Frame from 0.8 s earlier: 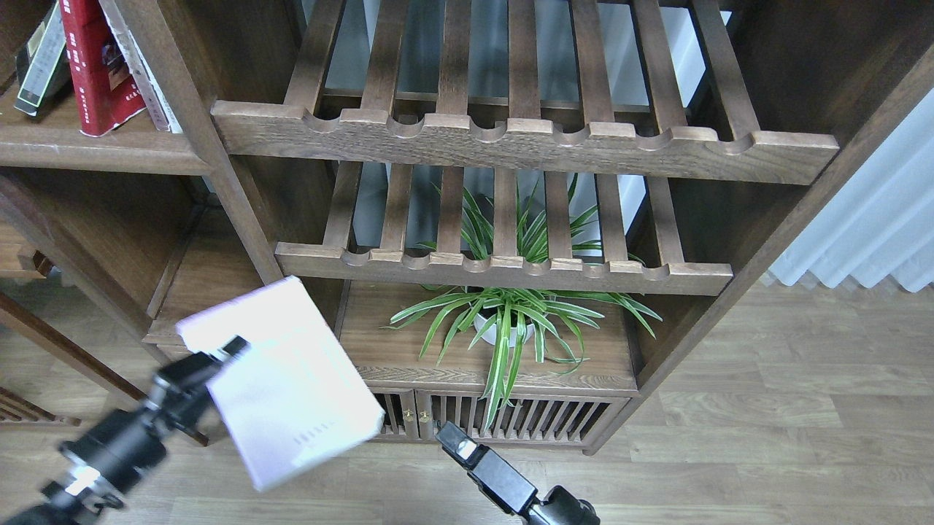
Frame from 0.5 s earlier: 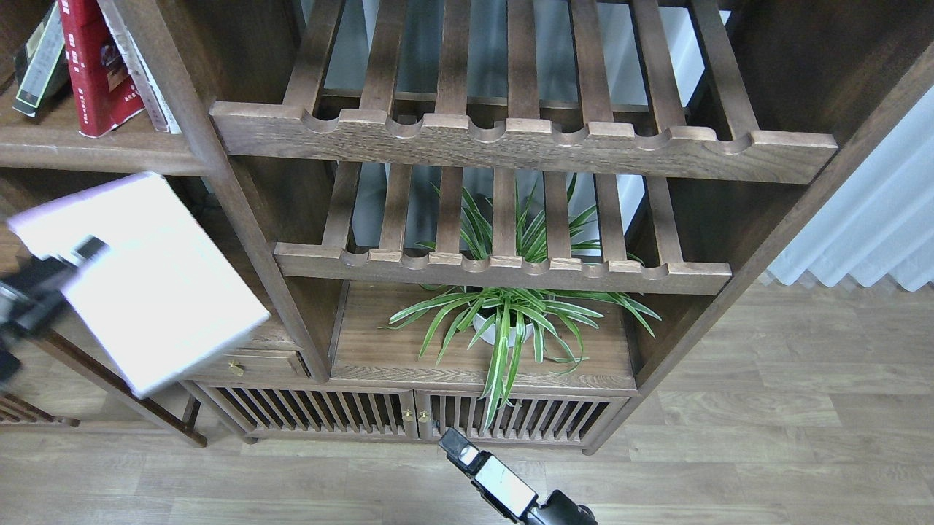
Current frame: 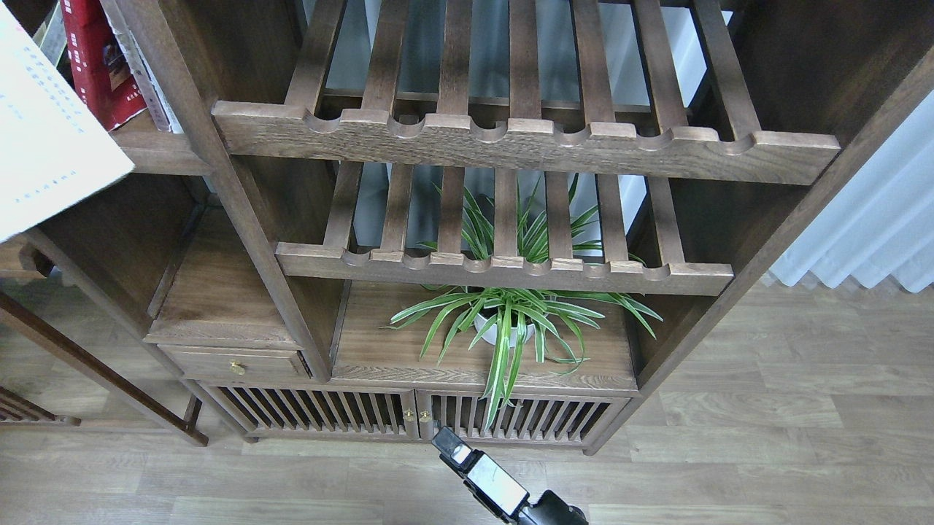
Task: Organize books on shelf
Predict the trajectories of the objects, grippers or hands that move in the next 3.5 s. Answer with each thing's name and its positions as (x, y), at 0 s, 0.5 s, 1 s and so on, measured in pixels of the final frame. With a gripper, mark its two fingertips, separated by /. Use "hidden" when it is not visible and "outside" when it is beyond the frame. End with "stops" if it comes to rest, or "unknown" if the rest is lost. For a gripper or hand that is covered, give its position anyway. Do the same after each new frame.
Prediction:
pale lavender book: (29, 128) hidden (13, 19) (15, 12) (20, 16) (22, 29) (22, 49) (23, 50)
robot's left gripper: outside outside outside outside outside outside outside outside/(24, 102)
robot's right gripper: (466, 408)/(414, 468) (463, 410)/(411, 470) (463, 411)/(411, 471) (462, 412)/(410, 471) (462, 411)/(410, 471) (462, 409)/(410, 469) (462, 404)/(410, 464) (470, 380)/(418, 438)

